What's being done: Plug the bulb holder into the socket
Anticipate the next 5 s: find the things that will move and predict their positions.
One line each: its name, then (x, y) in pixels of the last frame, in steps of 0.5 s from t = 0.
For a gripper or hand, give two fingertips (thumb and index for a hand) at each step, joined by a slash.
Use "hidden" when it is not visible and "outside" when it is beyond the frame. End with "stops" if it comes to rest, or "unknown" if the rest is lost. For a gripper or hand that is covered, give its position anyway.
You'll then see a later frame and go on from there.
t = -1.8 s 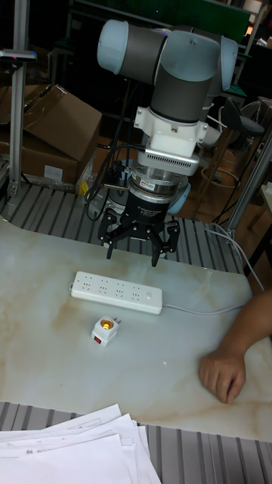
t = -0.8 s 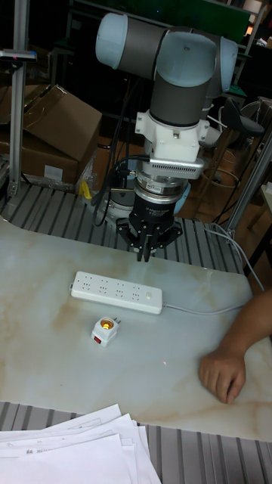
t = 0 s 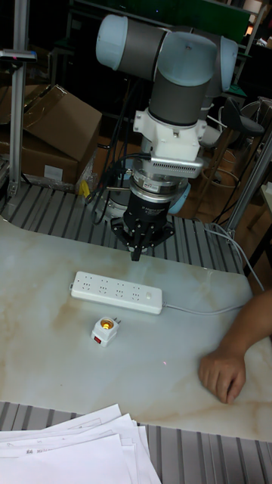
white power strip: (116, 293) (116, 293) (116, 293) (116, 293) (116, 293) (116, 292) (121, 288) (125, 288) (125, 287) (123, 284) (122, 285)
black two-finger gripper: (133, 260)/(137, 261) (130, 261)/(133, 261) (128, 261)/(132, 262) (128, 264)/(131, 265) (125, 268)/(128, 268) (123, 268)/(126, 268) (122, 282)/(125, 282) (115, 295)/(122, 294) (110, 290)/(123, 288) (108, 274)/(127, 272) (105, 290)/(124, 287)
human hand on the left: (230, 402)/(224, 402) (230, 402)/(224, 402) (229, 399)/(223, 399) (209, 365)/(200, 354) (170, 308)/(154, 277) (158, 310)/(144, 280) (160, 306)/(147, 273) (164, 305)/(152, 273) (163, 300)/(154, 274) (161, 292)/(154, 272) (154, 315)/(140, 301)

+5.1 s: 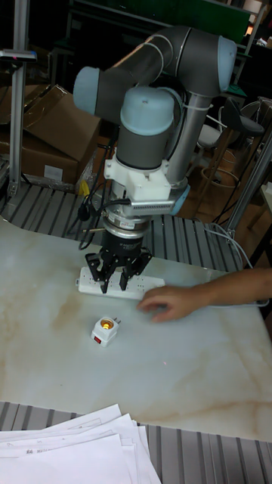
black two-finger gripper: (104, 293)/(123, 290) (106, 304)/(125, 299) (108, 315)/(127, 307) (103, 313)/(125, 308) (100, 315)/(127, 311) (97, 318)/(124, 316) (94, 322)/(122, 320) (93, 324)/(121, 324) (95, 322)/(122, 322) (93, 321)/(121, 322) (91, 327)/(119, 328)
human hand on the left: (153, 320)/(137, 307) (144, 308)/(137, 296) (136, 297)/(137, 284) (164, 293)/(152, 269) (160, 304)/(151, 271) (160, 302)/(153, 272) (160, 300)/(155, 274) (160, 299)/(157, 274) stops

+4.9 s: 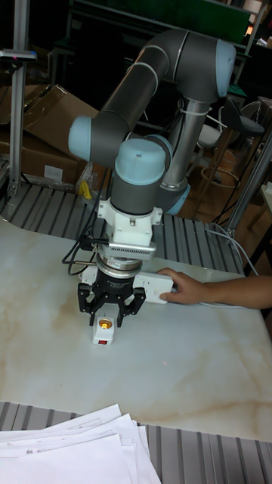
white bulb holder with red switch: (103, 330) (103, 330) (107, 324) (112, 315) (124, 306) (135, 297) (142, 294) (142, 301) (142, 308) (139, 309) (135, 306)
black two-finger gripper: (91, 325)/(119, 327) (90, 331)/(117, 333) (95, 326)/(119, 328) (102, 317)/(123, 320) (113, 307)/(135, 311) (125, 298)/(146, 302) (132, 295)/(153, 299) (132, 303)/(153, 305) (132, 310)/(153, 310) (130, 311)/(150, 311) (125, 308)/(145, 309)

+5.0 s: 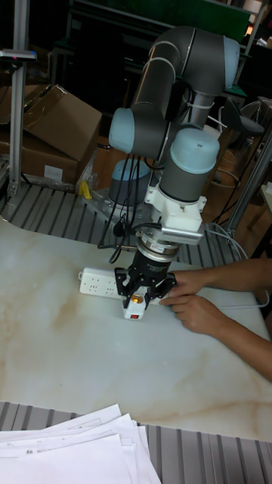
white bulb holder with red switch: (135, 306) (137, 303) (138, 300) (137, 299) (136, 298) (137, 300) (138, 301) (140, 303) (129, 304) (121, 303) (115, 300)
white power strip: (126, 286) (126, 287) (126, 286) (120, 286) (106, 287) (97, 288) (89, 289) (82, 290) stops
black two-finger gripper: (125, 308)/(145, 309) (127, 305)/(148, 306) (127, 302)/(148, 305) (127, 300)/(147, 303) (126, 300)/(146, 303) (128, 302)/(147, 301) (132, 305)/(148, 300) (135, 307)/(149, 299) (129, 310)/(138, 299) (123, 309)/(129, 297) (118, 306)/(122, 294)
human hand on the left: (165, 295)/(158, 275) (163, 289)/(153, 275) (162, 287)/(151, 274) (156, 286)/(145, 272) (143, 284)/(132, 268) (132, 281)/(119, 265) (122, 278)/(106, 264) (111, 275)/(92, 262) stops
human hand on the right: (177, 297)/(160, 303) (178, 295)/(163, 302) (179, 294)/(164, 302) (175, 292)/(161, 299) (166, 285)/(154, 293) (167, 283)/(157, 290) (170, 281)/(163, 289) (174, 279)/(168, 287) (182, 281)/(176, 289) (184, 282)/(179, 290) (180, 284)/(177, 291)

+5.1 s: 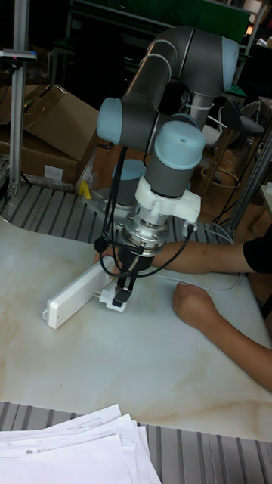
white bulb holder with red switch: (113, 299) (115, 293) (117, 290) (119, 289) (120, 289) (119, 289) (118, 289) (118, 288) (118, 287) stops
black two-finger gripper: (116, 305)/(121, 294) (116, 299)/(122, 288) (116, 295)/(125, 285) (118, 294)/(128, 285) (118, 294)/(128, 285) (117, 294)/(128, 285) (117, 294)/(127, 285) (116, 293)/(127, 284) (115, 292)/(126, 283) (115, 291)/(126, 282) (114, 290)/(125, 281)
human hand on the left: (110, 276)/(94, 262) (110, 276)/(94, 262) (111, 276)/(94, 262) (111, 276)/(94, 262) (111, 275)/(94, 262) (111, 275)/(94, 262) (111, 275)/(94, 262) (112, 274)/(94, 263) (112, 273)/(94, 263) stops
human hand on the right: (179, 284)/(177, 292) (190, 294)/(186, 302) outside outside outside outside outside outside outside outside outside

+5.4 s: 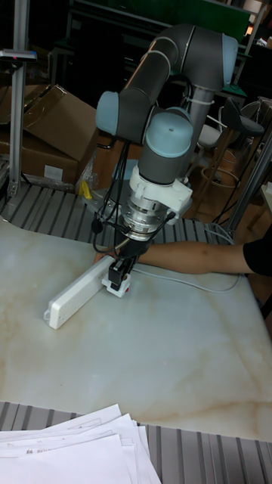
white power strip: (82, 292) (82, 292) (82, 292) (82, 292) (82, 292) (81, 292) (80, 292) (80, 292) (80, 292) (82, 294) (86, 297)
black two-finger gripper: (114, 289)/(125, 280) (115, 289)/(125, 279) (114, 289)/(124, 279) (114, 289)/(124, 279) (113, 289)/(124, 279) (113, 289)/(123, 279) (112, 289)/(122, 279) (110, 288)/(121, 279) (109, 288)/(119, 278) (111, 289)/(121, 279) (116, 291)/(125, 282)
human hand on the left: (113, 271)/(94, 263) (113, 271)/(94, 263) (113, 271)/(93, 263) (113, 271)/(93, 263) (113, 271)/(93, 263) (112, 271)/(93, 263) (111, 271)/(92, 263) (111, 271)/(92, 263) (111, 271)/(91, 264) (112, 271)/(92, 266) (115, 272)/(93, 270)

